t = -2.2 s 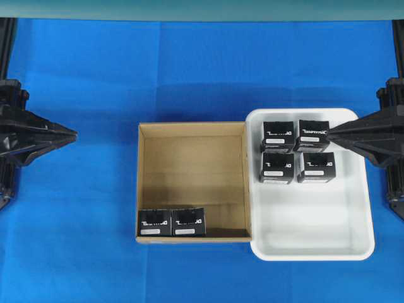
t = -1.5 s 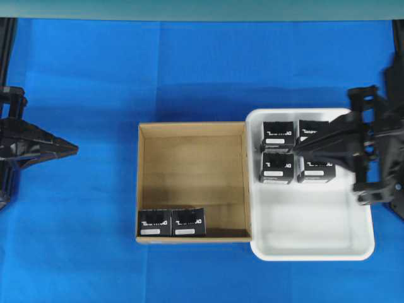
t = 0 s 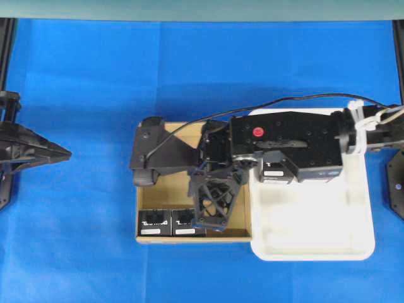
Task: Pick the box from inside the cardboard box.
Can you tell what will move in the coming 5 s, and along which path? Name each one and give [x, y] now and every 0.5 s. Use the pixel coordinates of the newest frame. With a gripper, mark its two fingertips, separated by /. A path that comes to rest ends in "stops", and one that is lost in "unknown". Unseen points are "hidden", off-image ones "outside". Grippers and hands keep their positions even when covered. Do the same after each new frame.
small black box with white label: [188, 222] [188, 222] [188, 222] [188, 222] [188, 222] [189, 220] [191, 216] [193, 207] [195, 190] [197, 180] [198, 176]
left gripper: [71, 153]/[71, 156] [66, 152]/[66, 155] [66, 154]/[66, 157] [62, 153]/[62, 156] stops
right gripper: [203, 174]/[203, 225] [194, 183]/[192, 229] [191, 188]/[189, 231] [189, 197]/[185, 236] [189, 202]/[185, 237] [191, 203]/[185, 235] [193, 200]/[187, 230] [195, 191]/[190, 220] [198, 173]/[192, 201] [199, 161]/[193, 190] [200, 146]/[194, 181]

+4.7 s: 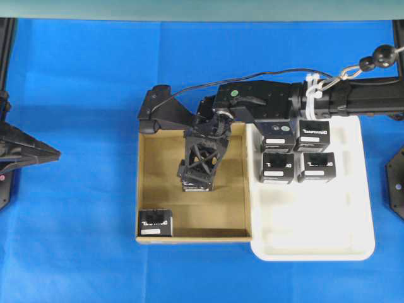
small black box with white label: [198, 177] [199, 175] [199, 173] [199, 173] [199, 173] [199, 173] [199, 173] [199, 173] [199, 173] [199, 173] [208, 156]
right gripper: [200, 158]/[194, 186] [199, 137]/[194, 176] [199, 119]/[196, 168] [202, 117]/[201, 168] [202, 129]/[201, 175] [204, 142]/[205, 188] [202, 148]/[204, 192] [202, 153]/[204, 196] [201, 159]/[203, 195] [199, 160]/[202, 194] [211, 142]/[213, 179]

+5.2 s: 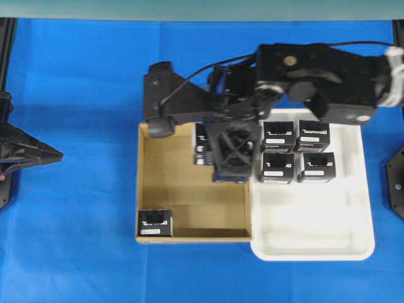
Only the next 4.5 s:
small black box with white label: [213, 144] [238, 138] [274, 165] [286, 197] [282, 206] stops
right gripper: [218, 129]/[220, 169] [246, 120]/[249, 162] [282, 148]/[285, 187] [290, 182]/[292, 218] [285, 192]/[287, 227] [283, 192]/[284, 228] [282, 187]/[283, 228] [282, 182]/[282, 228] [296, 166]/[296, 210] [310, 150]/[311, 192]

